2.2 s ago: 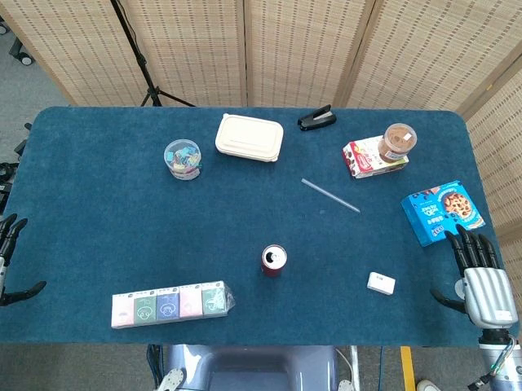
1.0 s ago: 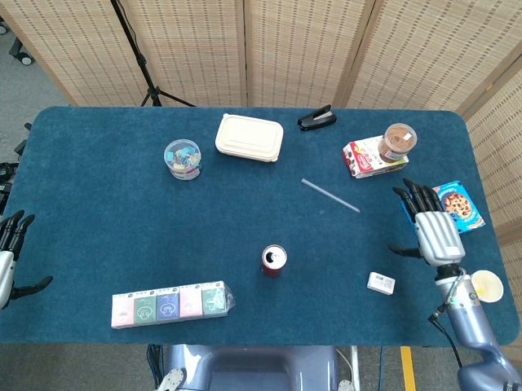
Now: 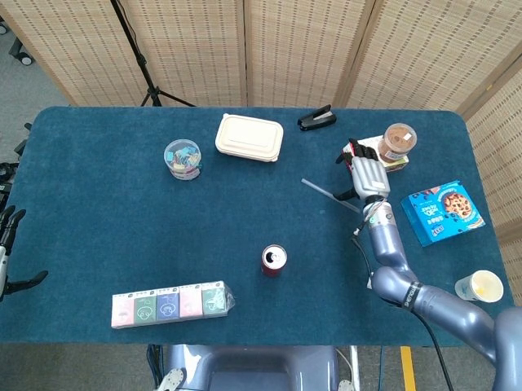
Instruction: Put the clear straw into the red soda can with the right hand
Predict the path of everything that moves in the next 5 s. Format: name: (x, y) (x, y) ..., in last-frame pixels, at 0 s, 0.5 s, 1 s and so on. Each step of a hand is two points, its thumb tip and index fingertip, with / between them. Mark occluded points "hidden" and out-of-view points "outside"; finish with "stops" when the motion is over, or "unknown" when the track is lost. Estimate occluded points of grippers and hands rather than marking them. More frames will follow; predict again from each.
clear straw: (330, 195) (330, 195) (330, 195) (330, 195) (330, 196) (331, 197) (330, 195) (325, 192) (322, 195) (324, 204) (303, 217)
left robot hand: (47, 272)/(25, 210) (42, 270)/(17, 209) (40, 270)/(14, 209) (39, 269)/(12, 208) (39, 269)/(12, 208) (39, 269)/(12, 208) (38, 269)/(12, 208) (38, 270)/(11, 208) (32, 272)/(4, 211) (24, 274)/(0, 213) (18, 272)/(0, 212)
right robot hand: (333, 195)/(336, 162) (316, 198)/(320, 169) (310, 196)/(312, 177) (311, 196)/(314, 181) (314, 194)/(316, 185) (314, 194)/(316, 187) (313, 194)/(315, 188) (310, 192)/(310, 185) (309, 195)/(310, 188) (312, 203)/(312, 196) (298, 214)/(300, 203)

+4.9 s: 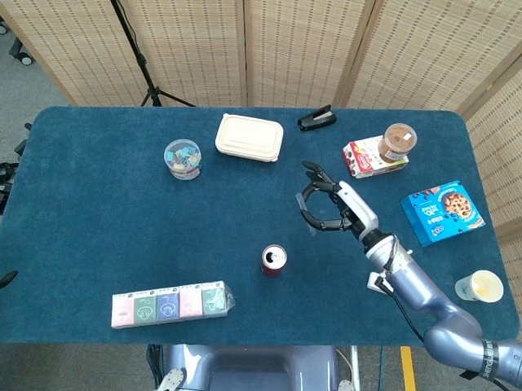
clear straw: (307, 215) (286, 226) (258, 239) (257, 241) (256, 242) (256, 242) (258, 240) (259, 240) (259, 240) (260, 241) (261, 244)
left robot hand: (17, 272)/(0, 212) (20, 274)/(0, 213) (21, 275)/(0, 214) (24, 277)/(0, 216) stops
right robot hand: (302, 211)/(303, 201) (285, 224)/(285, 212) (254, 235)/(254, 223) (251, 237)/(250, 226) (250, 238)/(250, 226) (250, 238)/(249, 227) (253, 236)/(252, 224) (253, 235)/(252, 225) (252, 237)/(252, 226) (253, 238)/(252, 227) (255, 240)/(254, 231)

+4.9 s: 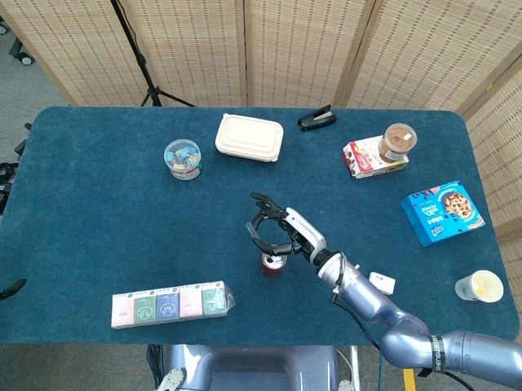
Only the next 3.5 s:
clear straw: (260, 243) (263, 250) (268, 257) (271, 262) stops
left robot hand: (26, 279)/(0, 218) (27, 280)/(0, 218) (29, 280)/(0, 218) (29, 281)/(0, 219) (29, 281)/(0, 219) (29, 282)/(0, 220) (29, 285)/(0, 222) (30, 290)/(5, 227)
right robot hand: (254, 239)/(253, 229) (259, 248)/(258, 238) (265, 253)/(264, 244) (270, 260)/(269, 251) (272, 262)/(268, 251) (276, 265)/(265, 241) (296, 269)/(283, 210) (371, 262)/(367, 202)

